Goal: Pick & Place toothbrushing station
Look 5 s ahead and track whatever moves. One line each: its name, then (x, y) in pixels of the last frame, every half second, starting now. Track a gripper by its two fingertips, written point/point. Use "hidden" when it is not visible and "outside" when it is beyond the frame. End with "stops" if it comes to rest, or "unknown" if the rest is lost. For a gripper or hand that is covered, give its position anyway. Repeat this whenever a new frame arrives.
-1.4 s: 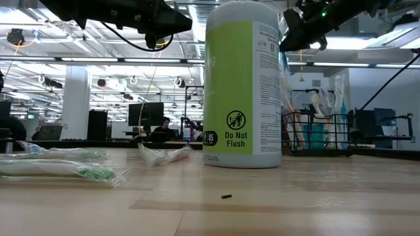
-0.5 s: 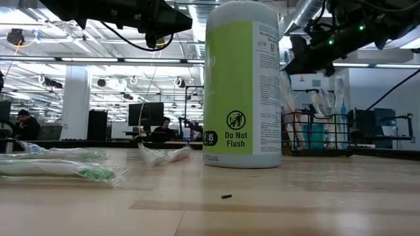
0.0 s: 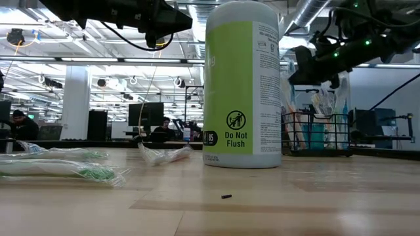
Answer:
wrapped light blue toothbrush: (291, 89) (291, 97) (291, 104) (291, 110) stops
robot's left gripper: (191, 25)/(192, 23) (191, 24)/(192, 21) (191, 24)/(192, 21) (191, 24)/(192, 21) (191, 24)/(192, 21) (191, 25)/(192, 22) (190, 31)/(191, 28) (172, 61)/(172, 57) (102, 83)/(99, 77) (39, 93)/(33, 88) (13, 146)/(6, 145)
robot's right gripper: (287, 83)/(287, 83) (282, 97)/(283, 97) (278, 102)/(280, 103) (277, 99)/(280, 101) (279, 100)/(281, 101) (279, 92)/(286, 96) (284, 65)/(291, 71) (289, 45)/(292, 53) (290, 39)/(292, 47) stops

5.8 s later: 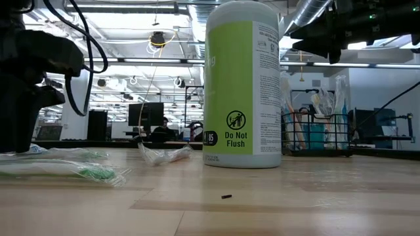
wrapped green toothbrush: (50, 155) (41, 155) (42, 145) (81, 80) (115, 43) (146, 17) (158, 9) (157, 6) (152, 3) (147, 1) hidden
robot's left gripper: (28, 151)/(17, 151) (22, 167)/(9, 169) (4, 160)/(3, 160) (64, 88)/(64, 88) (139, 10)/(139, 9) outside (173, 2)/(173, 1) (173, 1)/(173, 0) outside outside outside
robot's right gripper: (291, 37)/(292, 46) (291, 37)/(292, 46) (291, 36)/(292, 45) (291, 36)/(292, 45) (289, 22)/(289, 32) outside outside outside outside outside outside

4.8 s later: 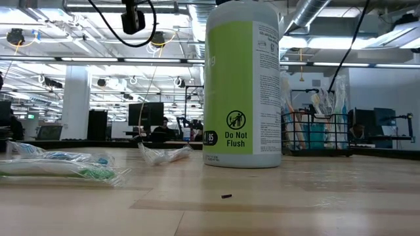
robot's right gripper: outside outside outside outside outside outside outside outside outside (272, 21)/(272, 21) (286, 38)/(286, 38)

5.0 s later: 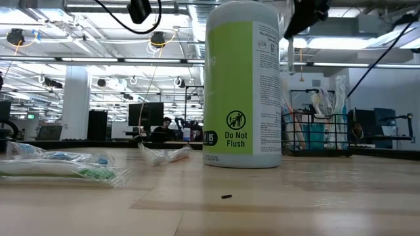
wrapped green toothbrush: (290, 28) (298, 47) (295, 63) (293, 78) (292, 89) (291, 102) (289, 108) stops
robot's left gripper: outside outside outside outside outside outside outside outside outside outside (167, 2)/(167, 1)
robot's right gripper: (286, 38)/(286, 38) (294, 58)/(295, 59) (291, 78)/(291, 78) (288, 87)/(288, 87) (289, 97)/(289, 97) (286, 107)/(286, 107) (282, 109)/(283, 110) (286, 105)/(287, 106) (286, 105)/(289, 107) (289, 89)/(292, 91) (289, 64)/(291, 69)

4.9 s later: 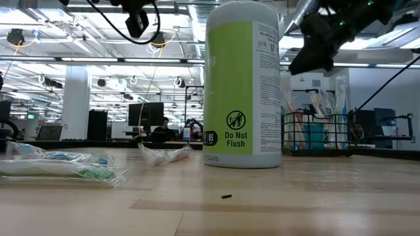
robot's left gripper: outside (154, 15)/(154, 14) (118, 62)/(118, 61) (91, 93)/(91, 92) (45, 124)/(45, 124) (35, 139)/(30, 138) (29, 154)/(17, 156) (47, 139)/(36, 140) (40, 148)/(28, 150) (34, 156)/(26, 159) (26, 155)/(26, 155)
robot's right gripper: (289, 71)/(291, 75) (290, 41)/(290, 47) (296, 13)/(293, 22) (304, 21)/(300, 30) stops

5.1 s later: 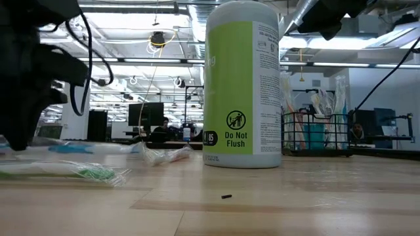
wrapped blue and white toothbrush: (59, 148) (63, 127) (93, 79) (123, 31) hidden hidden hidden hidden hidden hidden hidden
robot's left gripper: (28, 150)/(28, 150) (25, 126)/(24, 126) (47, 94)/(47, 94) (93, 45)/(93, 44) outside outside outside outside outside outside outside
robot's right gripper: (305, 22)/(301, 30) (305, 22)/(301, 30) (301, 15)/(296, 24) (292, 19)/(288, 26) (273, 2)/(273, 5) (259, 0)/outside outside outside outside outside outside

